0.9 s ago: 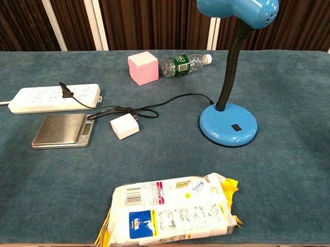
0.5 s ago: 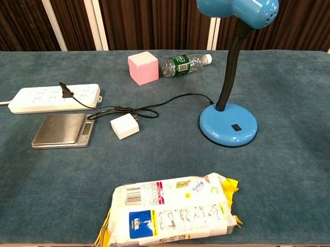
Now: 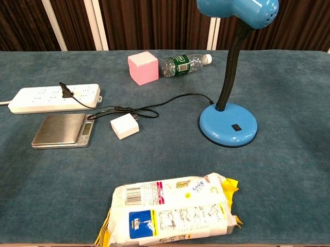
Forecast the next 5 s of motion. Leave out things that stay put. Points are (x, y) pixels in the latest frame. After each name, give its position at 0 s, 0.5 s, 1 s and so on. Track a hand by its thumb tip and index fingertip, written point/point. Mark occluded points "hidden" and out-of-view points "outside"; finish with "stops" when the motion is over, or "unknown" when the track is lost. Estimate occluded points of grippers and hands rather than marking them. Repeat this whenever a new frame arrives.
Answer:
right robot hand: outside outside (310, 130)/(281, 84) (281, 143)/(254, 103) (265, 153)/(240, 117) (260, 158)/(235, 124) (259, 163)/(233, 127) (261, 165)/(234, 127) (266, 154)/(241, 119) (329, 123)/(311, 76) outside

